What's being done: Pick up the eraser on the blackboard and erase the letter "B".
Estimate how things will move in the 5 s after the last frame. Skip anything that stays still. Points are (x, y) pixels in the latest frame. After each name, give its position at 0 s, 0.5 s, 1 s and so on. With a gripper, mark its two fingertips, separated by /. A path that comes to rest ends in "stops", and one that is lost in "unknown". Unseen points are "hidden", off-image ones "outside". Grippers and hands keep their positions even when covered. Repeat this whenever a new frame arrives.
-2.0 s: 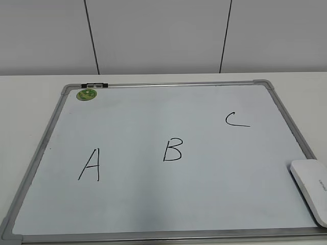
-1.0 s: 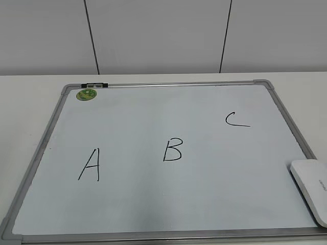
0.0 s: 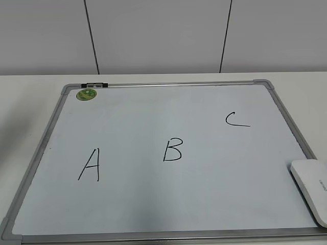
robot's left gripper: outside/(3, 111) (21, 115)/(33, 115) (41, 129)/(52, 129) (46, 141)/(57, 140) (50, 141)/(56, 141) (53, 141)/(55, 141) stops
robot's right gripper: outside outside outside outside outside outside outside outside outside (313, 184)/outside (313, 186)/outside

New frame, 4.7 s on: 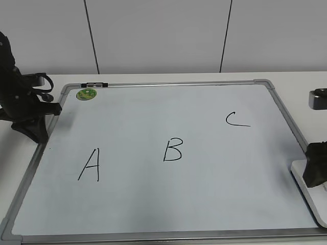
white whiteboard eraser: (316, 192) (316, 192) (316, 192) (316, 192) (315, 192) (296, 182) (255, 161) (215, 139) (192, 137) (179, 146) (165, 155)
robot's right gripper: (310, 185)/outside (312, 190)/outside (305, 195)/outside (303, 198)/outside (305, 198)/outside (293, 182)/(320, 184) (241, 135)/(265, 131) (192, 131)/(211, 124) (183, 143)/(202, 134) (172, 148)/(191, 139) (150, 161)/(170, 150)

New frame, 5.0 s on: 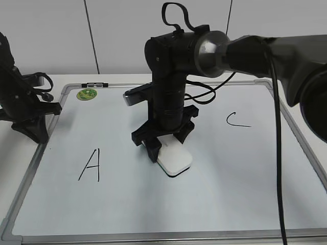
white whiteboard eraser: (168, 154) (148, 163) (171, 139) (251, 112) (296, 128) (297, 140) (295, 140) (292, 140) (290, 139) stops
robot's left gripper: (55, 141)/(57, 141) (55, 141)/(57, 141) (56, 142)/(57, 141) (56, 142)/(58, 142) (56, 142)/(58, 142) (56, 142)/(58, 142) (56, 142)/(58, 142) (56, 142)/(58, 142) (56, 142)/(58, 142) (55, 142)/(59, 142) (34, 114)/(61, 111)
robot's right gripper: (152, 160)/(172, 149) (127, 176)/(149, 164) (150, 127)/(172, 117) (235, 115)/(260, 109) (278, 131)/(304, 130) (280, 142)/(304, 143) (280, 142)/(303, 142) (277, 136)/(300, 136) (275, 141)/(298, 141) (275, 140)/(306, 140) (277, 115)/(305, 117)

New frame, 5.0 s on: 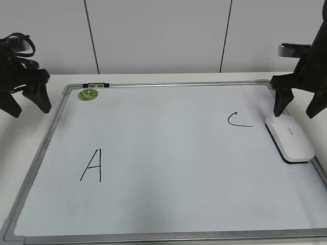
robot's left gripper: (34, 114)/(61, 111) (12, 88)/(43, 87) outside outside outside stops
robot's right gripper: (277, 115)/(305, 117) (285, 101)/(313, 101) (300, 112)/outside outside outside stops

